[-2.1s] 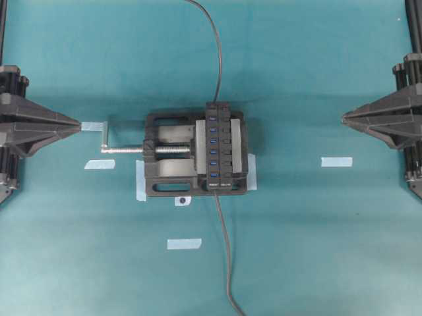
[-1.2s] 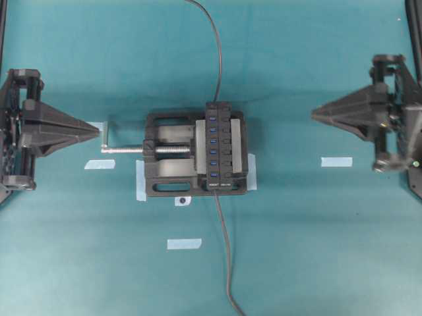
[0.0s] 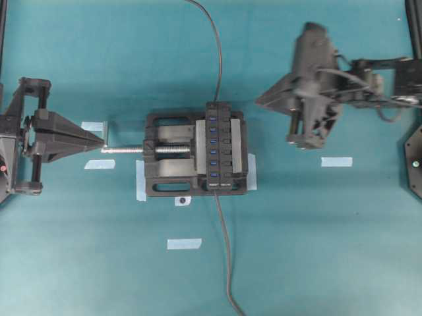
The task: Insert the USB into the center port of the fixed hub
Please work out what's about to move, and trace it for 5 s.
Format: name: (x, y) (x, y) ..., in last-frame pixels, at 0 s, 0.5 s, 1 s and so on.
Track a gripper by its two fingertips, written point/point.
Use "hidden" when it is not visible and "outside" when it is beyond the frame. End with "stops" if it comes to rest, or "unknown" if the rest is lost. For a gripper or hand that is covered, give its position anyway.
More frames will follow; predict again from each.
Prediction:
robot's right gripper: (259, 100)/(259, 100) (242, 99)/(242, 99) (232, 97)/(232, 97) (220, 98)/(220, 98) (219, 97)/(219, 97) (217, 99)/(218, 95) (215, 117)/(220, 79) (210, 117)/(214, 82) (209, 115)/(213, 86) (207, 108)/(208, 93) (207, 103)/(208, 97)

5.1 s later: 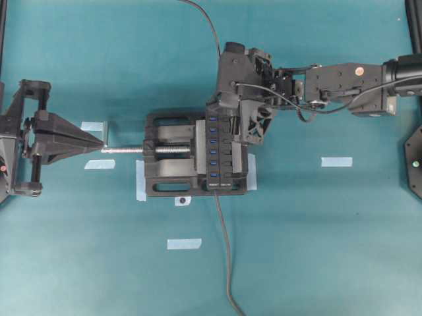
black USB plug with cable: (213, 105) (212, 100) (213, 98) (212, 101) (210, 108) (210, 124) (211, 134) (212, 137) (212, 138) hidden hidden
robot's right gripper: (207, 103)/(208, 97) (207, 102)/(208, 96) (208, 96)/(209, 90) (207, 101)/(208, 95) (205, 112)/(206, 106) (206, 128)/(206, 122) (206, 135)/(206, 129) (207, 137)/(208, 132) (208, 138)/(208, 132) (213, 137)/(213, 132) (212, 137)/(213, 131)

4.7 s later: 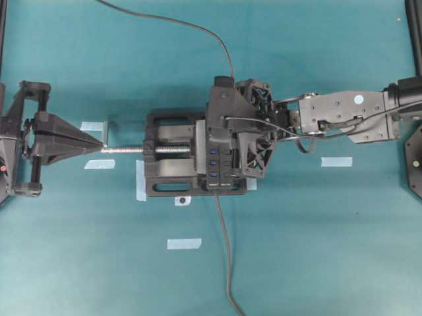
robot's right gripper: (213, 136)/(214, 131) (210, 137)/(210, 131) (210, 139)/(210, 133) (213, 139)/(213, 133) (214, 140)/(214, 135) (214, 140)/(215, 135) (214, 140)/(214, 135) (213, 153)/(216, 128) (213, 158)/(216, 122) (211, 145)/(216, 109) (221, 145)/(226, 106)

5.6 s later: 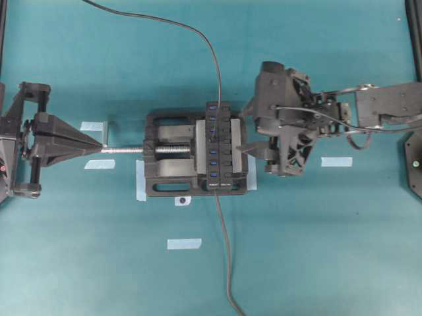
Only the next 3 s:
robot's right gripper: (238, 150)/(241, 110) (247, 152)/(250, 112) stops

